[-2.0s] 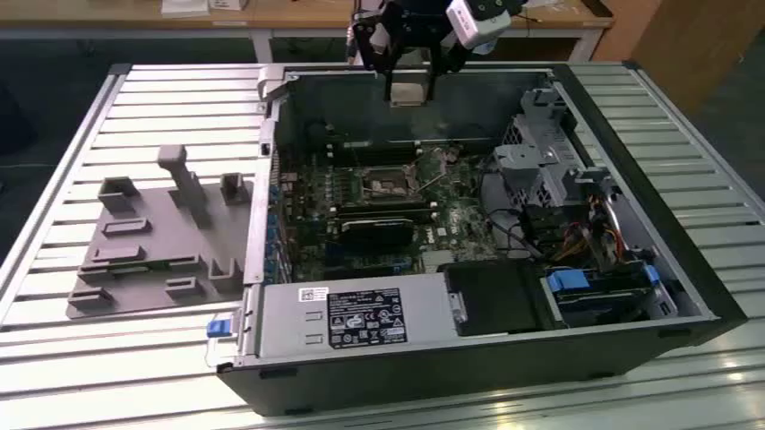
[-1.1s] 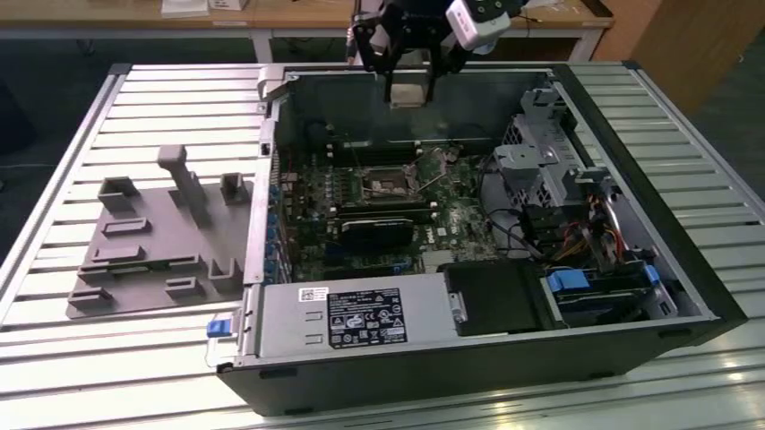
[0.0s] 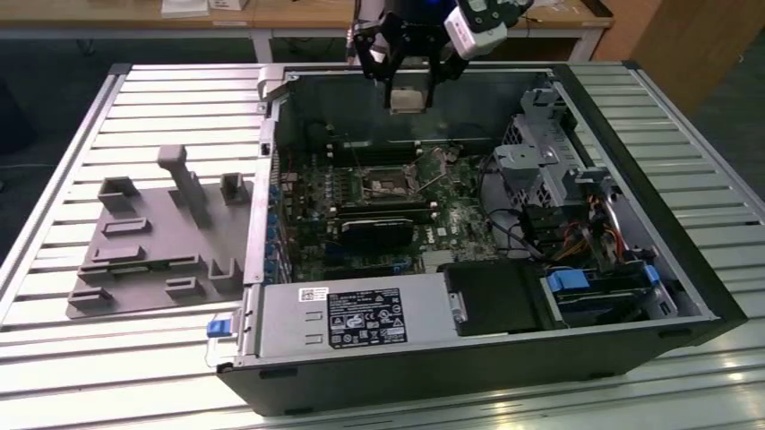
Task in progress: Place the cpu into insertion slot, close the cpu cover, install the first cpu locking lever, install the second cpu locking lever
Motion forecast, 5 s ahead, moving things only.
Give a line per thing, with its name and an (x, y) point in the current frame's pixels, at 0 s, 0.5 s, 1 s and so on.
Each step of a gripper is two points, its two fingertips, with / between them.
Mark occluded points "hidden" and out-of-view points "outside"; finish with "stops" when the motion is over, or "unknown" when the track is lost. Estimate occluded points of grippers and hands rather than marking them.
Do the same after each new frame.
silver CPU chip: (406, 102) (407, 106) (408, 110) (405, 113) (404, 117) (402, 121) (402, 124) (403, 127) (403, 131) (402, 135) (402, 139)
gripper: (422, 112)/(389, 112) (423, 116)/(390, 116) (423, 120)/(391, 121) (421, 123)/(389, 124) (418, 126)/(386, 127) (417, 129)/(385, 130) (417, 132)/(386, 132) (418, 136)/(386, 134) (419, 140)/(387, 137) (419, 145)/(388, 140) (419, 150)/(389, 143)

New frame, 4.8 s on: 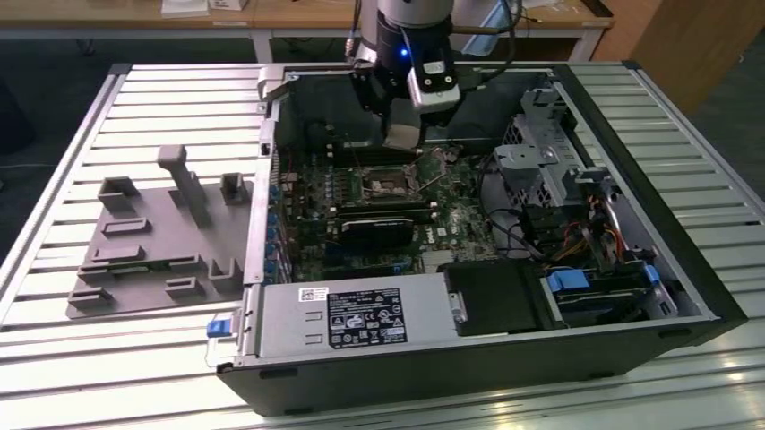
silver CPU chip: (402, 137) (402, 140) (402, 143) (402, 146) (403, 148) (403, 150) (403, 152) (403, 154) (403, 156) stops
gripper: (419, 148)/(389, 141) (419, 152)/(390, 144) (419, 156)/(391, 145) (419, 158)/(392, 147) (419, 161)/(393, 148) (419, 164)/(394, 150) (418, 167)/(396, 151) (417, 170)/(397, 153) (416, 173)/(398, 155) (415, 177)/(399, 158) (414, 180)/(400, 160)

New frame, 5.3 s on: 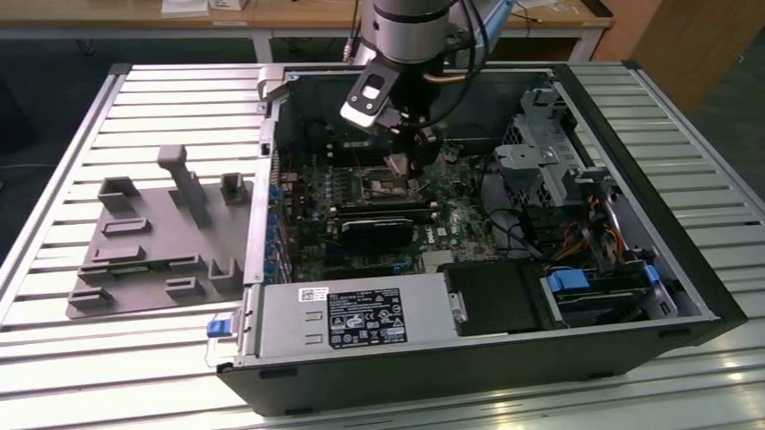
silver CPU chip: (403, 164) (403, 166) (403, 168) (402, 169) (401, 170) (399, 172) (396, 174) (394, 176) (392, 177) stops
gripper: (413, 181)/(401, 161) (411, 184)/(402, 163) (410, 187)/(402, 166) (408, 188)/(402, 167) (407, 188)/(400, 167) (405, 190)/(398, 169) (402, 193)/(396, 172) (400, 193)/(394, 172) (397, 193)/(391, 172) stops

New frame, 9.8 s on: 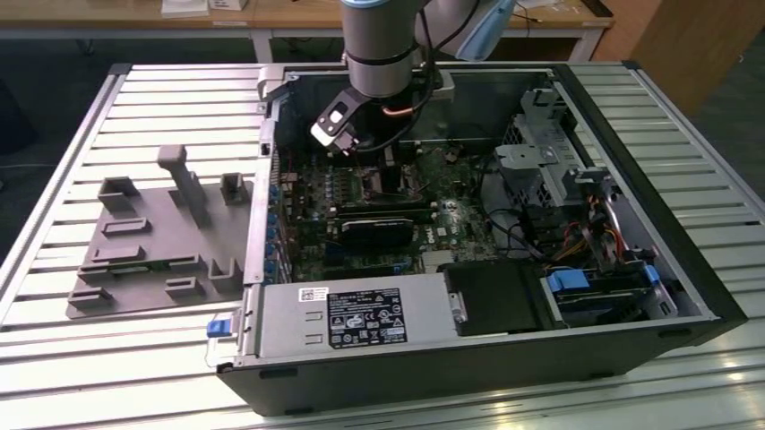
gripper: (390, 198)/(387, 175) (391, 195)/(387, 172) (391, 195)/(387, 171) (390, 193)/(387, 175) (390, 189)/(388, 179) stops

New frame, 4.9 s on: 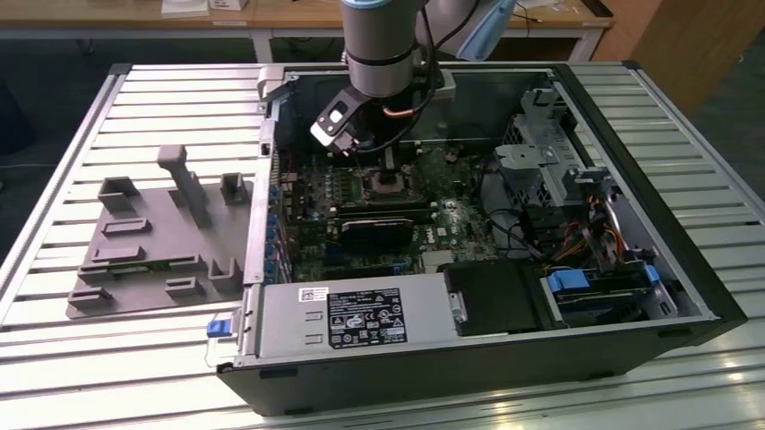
gripper: (388, 185)/(388, 185) (388, 185)/(388, 185) (388, 185)/(388, 185) (388, 183)/(388, 182) (389, 178)/(389, 177) (390, 170)/(390, 170) (390, 164)/(390, 164) stops

